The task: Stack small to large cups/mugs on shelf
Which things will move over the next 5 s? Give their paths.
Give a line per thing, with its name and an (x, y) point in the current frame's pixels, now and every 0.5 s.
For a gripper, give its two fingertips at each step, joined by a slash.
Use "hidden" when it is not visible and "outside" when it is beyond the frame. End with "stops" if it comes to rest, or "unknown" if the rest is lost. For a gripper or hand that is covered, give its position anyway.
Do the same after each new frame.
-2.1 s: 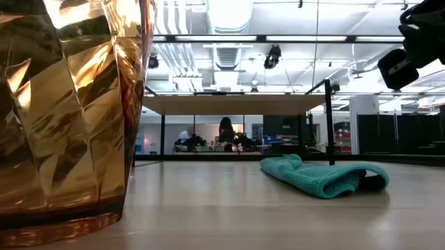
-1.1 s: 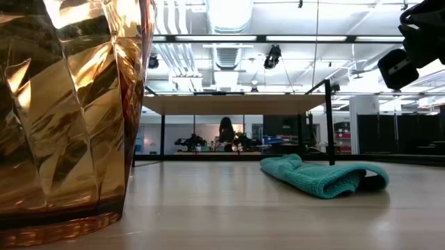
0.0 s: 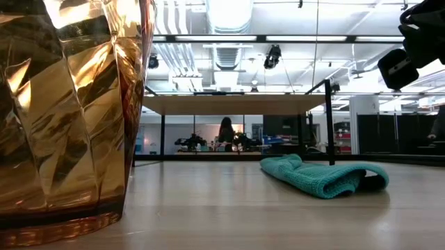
robot's left gripper: (109, 42)/(104, 35) (109, 42)/(104, 35) (109, 42)/(104, 35) (109, 42)/(104, 35) (101, 33)/(95, 24) (105, 4)/outside outside outside outside outside outside
robot's right gripper: (408, 23)/(401, 29) (407, 26)/(400, 28) (407, 26)/(400, 30) (394, 27)/(388, 32) outside/(378, 4) outside outside outside outside outside (435, 16)/(416, 38)

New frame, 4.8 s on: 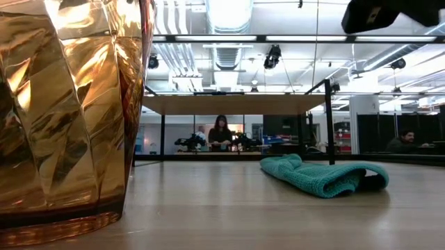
amber faceted tumbler: (68, 111) (68, 111) (68, 111) (68, 111) (68, 111) (68, 111) (68, 111) (68, 111) (68, 111) (68, 111) (120, 80)
robot's right gripper: outside/(433, 25) outside/(373, 21) outside outside outside outside outside outside outside outside outside

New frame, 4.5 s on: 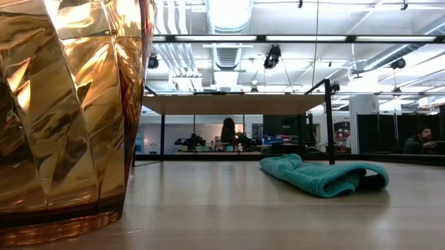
amber faceted tumbler: (68, 111) (120, 80) (172, 50) (225, 22) (271, 12) (282, 27) (284, 57) (279, 66) (278, 68) (279, 72) (277, 75)
robot's right gripper: outside outside outside outside outside (273, 3)/(273, 3) (278, 46)/(278, 46) (267, 53)/(267, 53) (268, 53)/(268, 53) (269, 60)/(269, 60) (266, 64)/(266, 64)

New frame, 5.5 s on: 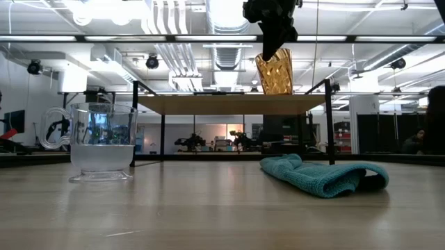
robot's right gripper: (265, 62)/(266, 62) (265, 63)/(267, 65) (265, 62)/(267, 64) (276, 57)/(278, 59) (281, 35)/(283, 38) outside outside outside outside outside outside

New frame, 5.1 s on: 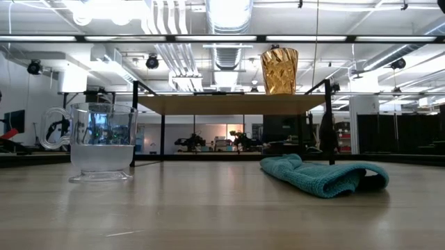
white mug: hidden hidden hidden hidden hidden hidden hidden (364, 14) (283, 4) (259, 4) (247, 2)

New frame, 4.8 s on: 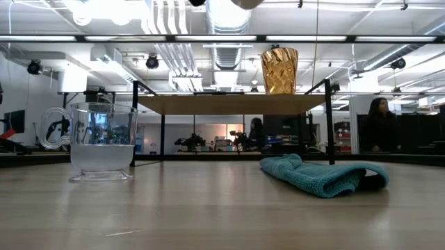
white mug: (247, 2) hidden hidden (232, 1) hidden hidden hidden (238, 14) (241, 23) (244, 31) (248, 40)
robot's left gripper: outside outside outside outside outside outside outside outside outside outside (251, 12)/(251, 12)

